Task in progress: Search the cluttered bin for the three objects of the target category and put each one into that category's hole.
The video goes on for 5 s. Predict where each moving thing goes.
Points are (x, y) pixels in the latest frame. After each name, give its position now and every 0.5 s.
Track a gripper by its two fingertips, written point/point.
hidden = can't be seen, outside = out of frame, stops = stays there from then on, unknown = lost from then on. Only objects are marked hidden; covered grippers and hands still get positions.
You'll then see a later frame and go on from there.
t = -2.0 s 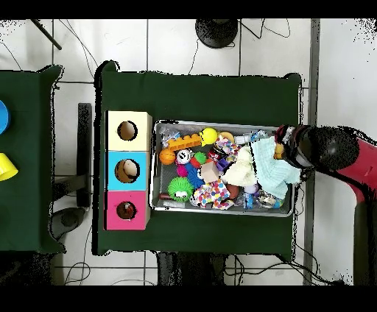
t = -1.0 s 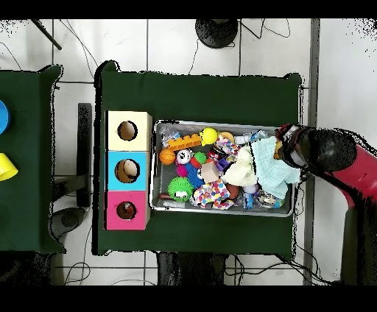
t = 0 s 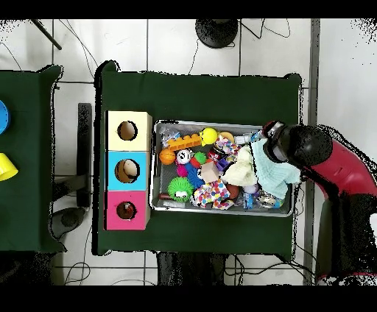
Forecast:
gripper: (271, 130)/(279, 138) (269, 130)/(277, 139) (272, 131)/(279, 140) (277, 133)/(284, 142) (274, 134)/(281, 143) (272, 134)/(279, 142) (272, 132)/(279, 141) (272, 132)/(279, 140) (281, 132)/(288, 140) (290, 135)/(296, 144) (286, 134)/(293, 143)

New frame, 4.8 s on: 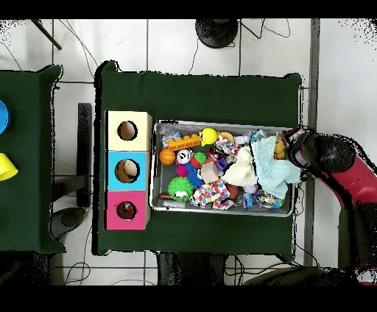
gripper: (289, 135)/(295, 144) (283, 133)/(290, 142) (280, 132)/(287, 141) (277, 135)/(284, 144) (273, 137)/(280, 145) (275, 136)/(281, 144) (275, 136)/(281, 144) (278, 139)/(278, 140) (278, 139)/(278, 139) stops

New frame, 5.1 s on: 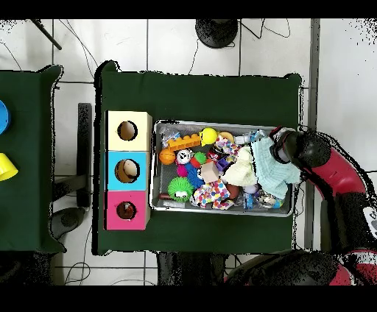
gripper: (278, 137)/(279, 138) (275, 134)/(282, 142) (276, 134)/(283, 142) (282, 134)/(289, 142) (285, 138)/(292, 146) (284, 142)/(292, 149) (282, 144)/(289, 152) (284, 143)/(291, 151) (285, 143)/(292, 151) (285, 142)/(292, 150) (280, 146)/(287, 153)

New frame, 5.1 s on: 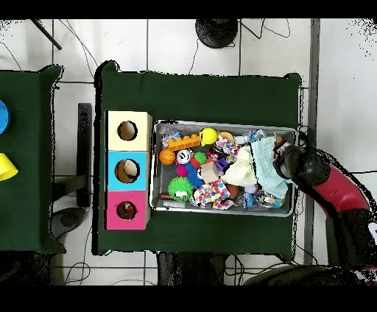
gripper: (280, 146)/(287, 154) (281, 146)/(288, 153) (280, 147)/(287, 154) (280, 147)/(287, 154) (280, 146)/(287, 153) (283, 149)/(283, 149) (282, 148)/(282, 148) (282, 147)/(282, 147) (281, 144)/(281, 144) (291, 143)/(291, 143) (306, 132)/(306, 132)

